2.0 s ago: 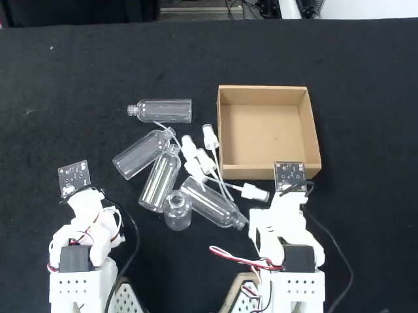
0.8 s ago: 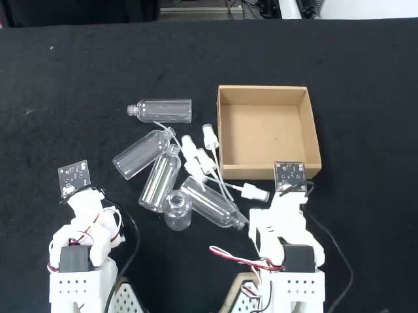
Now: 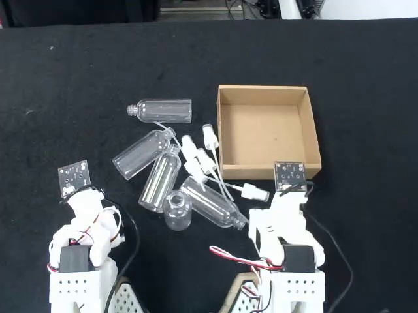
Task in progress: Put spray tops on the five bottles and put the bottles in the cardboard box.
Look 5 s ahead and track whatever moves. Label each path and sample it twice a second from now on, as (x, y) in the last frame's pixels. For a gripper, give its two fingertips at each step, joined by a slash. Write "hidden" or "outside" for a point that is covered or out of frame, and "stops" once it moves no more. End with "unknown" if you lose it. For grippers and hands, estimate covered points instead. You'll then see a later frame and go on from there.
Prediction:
clear plastic bottle: (177, 210) (177, 210) (177, 210) (177, 210) (177, 210) (177, 210) (177, 210) (174, 208) (178, 207) (190, 184) (202, 161)
right gripper: (274, 201)/(282, 201) (274, 201)/(282, 201) (272, 192)/(282, 190) (273, 162)/(284, 158) (253, 151)/(263, 146) (181, 210)/(208, 177) (165, 230)/(193, 202) (159, 214)/(188, 194) (159, 210)/(185, 194) (170, 190)/(197, 173) (181, 171)/(208, 153)

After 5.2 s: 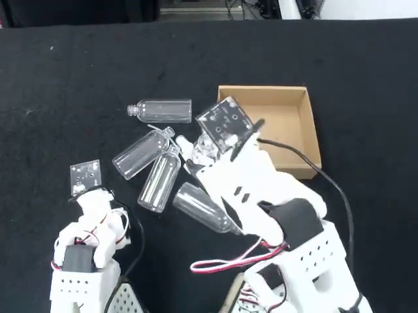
clear plastic bottle: (206, 151) (252, 144) (289, 138) (294, 140) (294, 140) (294, 139) (293, 137) stops
clear plastic bottle: (160, 179) (160, 179) (160, 179) (160, 179) (157, 178) (149, 176) (157, 179) (159, 189) (159, 191) (157, 192) (154, 193)
clear plastic bottle: (206, 209) (207, 208) (208, 207) (207, 208) (206, 209) (206, 209) (206, 209) (208, 209) (208, 209) (205, 220) (193, 270)
white spray top: (194, 156) (194, 156) (194, 156) hidden (193, 158) (187, 156) (188, 156) (187, 156) (187, 157) (185, 158) (174, 147)
white spray top: hidden hidden (213, 149) (213, 149) (210, 148) (205, 147) (209, 147) stops
white spray top: (187, 162) (187, 162) (187, 162) hidden (189, 164) (184, 165) (184, 164) (184, 164) (183, 165) (180, 167) (173, 170)
cardboard box: (268, 132) (268, 132) (268, 132) (268, 132) (265, 128) (259, 122) (265, 128) stops
left gripper: (103, 201)/(110, 202) (104, 166)/(113, 166) (120, 143)/(137, 143) (181, 164)/(222, 162) (174, 154)/(216, 141) (166, 148)/(206, 134) (168, 142)/(206, 127) (168, 144)/(202, 128) (170, 146)/(193, 132) (171, 148)/(185, 138) (161, 137)/(177, 130)
right gripper: (185, 163)/(213, 145) (231, 149)/(261, 139) (269, 137)/(300, 134) (274, 138)/(306, 137) (274, 138)/(306, 137) (274, 138)/(306, 136) (273, 135)/(305, 134) stops

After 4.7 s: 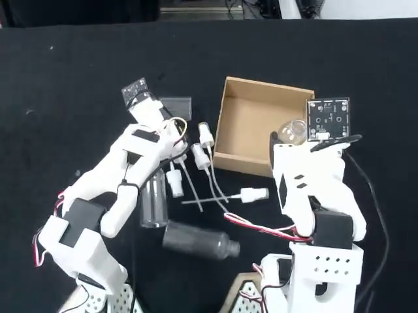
clear plastic bottle: (293, 134) (293, 134) (293, 134) (293, 134) (293, 134) (293, 134) (303, 135) (327, 138) (380, 148) (407, 153) (407, 153)
clear plastic bottle: (199, 241) (188, 290) (185, 297) (185, 297) (185, 297) (185, 297) (185, 297) (185, 297) (185, 297) (184, 295) (182, 292)
white spray top: (181, 161) (169, 137) (129, 127) (76, 163) (77, 191) stops
left gripper: (168, 150)/(184, 142) (157, 129)/(172, 121) (115, 117)/(132, 109) (69, 142)/(89, 137) (67, 175)/(93, 170) (67, 203)/(111, 198) (138, 247)/(158, 257) (186, 264)/(197, 286) (202, 269)/(210, 294) (203, 273)/(209, 296) (202, 274)/(207, 295)
right gripper: (273, 132)/(305, 132) (273, 132)/(305, 132) (273, 132)/(305, 132) (273, 132)/(305, 132) (273, 132)/(305, 132) (273, 132)/(305, 132) (284, 132)/(315, 134) (306, 134)/(337, 138) (359, 139)/(388, 150) (387, 141)/(414, 156) (387, 141)/(414, 156)

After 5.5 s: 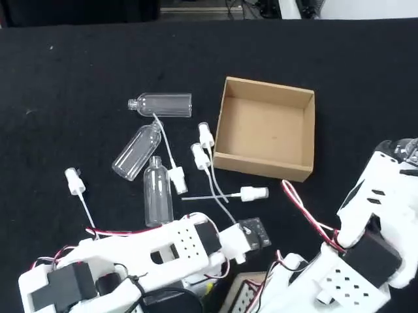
clear plastic bottle: (407, 153) (407, 153) (377, 148) (321, 141) (308, 146) (304, 147) (299, 148) (297, 148) stops
clear plastic bottle: (180, 289) (176, 262) (132, 178) (103, 134) (110, 128) stops
left gripper: (201, 275)/(206, 293) (196, 248)/(206, 266) (138, 151)/(159, 158) (100, 118)/(123, 121) (97, 119)/(124, 119) (75, 142)/(107, 141) (53, 166)/(89, 162) (51, 188)/(89, 184) (55, 194)/(91, 188) (59, 195)/(90, 189) (61, 196)/(95, 186)
right gripper: (387, 141)/(414, 156) (387, 141)/(414, 156) (354, 139)/(384, 150) (299, 139)/(330, 142) (288, 144)/(319, 146) (283, 146)/(314, 146) (278, 147)/(310, 147) (276, 147)/(308, 147) stops

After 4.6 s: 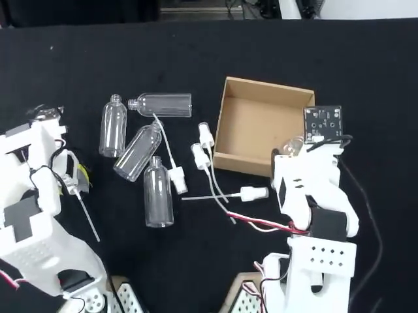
clear plastic bottle: (295, 150) (295, 150) (294, 151) (253, 154) (213, 161) (177, 169) (160, 176) (156, 181) (153, 186) (153, 186) (164, 176)
white spray top: (77, 192) (78, 192) (71, 195) (45, 176) (57, 141) (80, 104) (86, 102) (81, 123) (85, 141) (110, 146) (112, 148)
left gripper: (60, 196)/(89, 189) (61, 196)/(96, 185) (62, 193)/(86, 187) (38, 170)/(57, 166) (48, 134)/(69, 129) (69, 96)/(91, 89) (72, 93)/(96, 85) (64, 114)/(88, 104) (65, 131)/(91, 121) (94, 135)/(122, 129) (96, 136)/(125, 131)
right gripper: (274, 149)/(306, 149) (274, 149)/(306, 149) (273, 150)/(304, 149) (232, 157)/(261, 148) (194, 166)/(222, 149) (161, 176)/(186, 152) (144, 184)/(168, 156) (139, 191)/(164, 162) (135, 196)/(160, 167) (135, 196)/(160, 167) (149, 184)/(172, 158)

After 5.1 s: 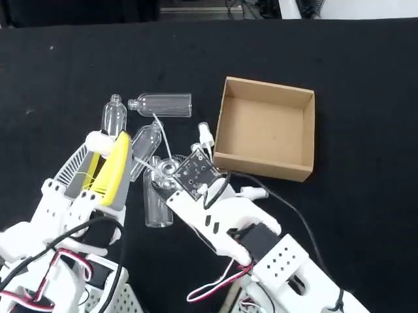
clear plastic bottle: (167, 174) (170, 173) (172, 172) (175, 171) (179, 171) (184, 170) (184, 170) (201, 155) (252, 121) (285, 102) (288, 100)
white spray top: (112, 149) (128, 150) (144, 151) (161, 152) (169, 156) (178, 160) (180, 160) (197, 140) (256, 104) (292, 87) (294, 83)
left gripper: (95, 136)/(124, 131) (113, 136)/(141, 134) (131, 136)/(158, 136) (150, 136)/(174, 139) (158, 134)/(189, 141) (166, 133)/(203, 144) (143, 125)/(183, 134) (120, 115)/(155, 118) (114, 117)/(141, 113) (134, 126)/(159, 122) (146, 128)/(170, 127)
right gripper: (152, 181)/(175, 156) (154, 180)/(177, 155) (156, 179)/(179, 154) (158, 178)/(181, 153) (162, 177)/(185, 151) (166, 176)/(189, 150) (166, 176)/(189, 150) (181, 159)/(209, 142) (232, 115)/(266, 111) (265, 94)/(302, 96) (270, 95)/(302, 96)

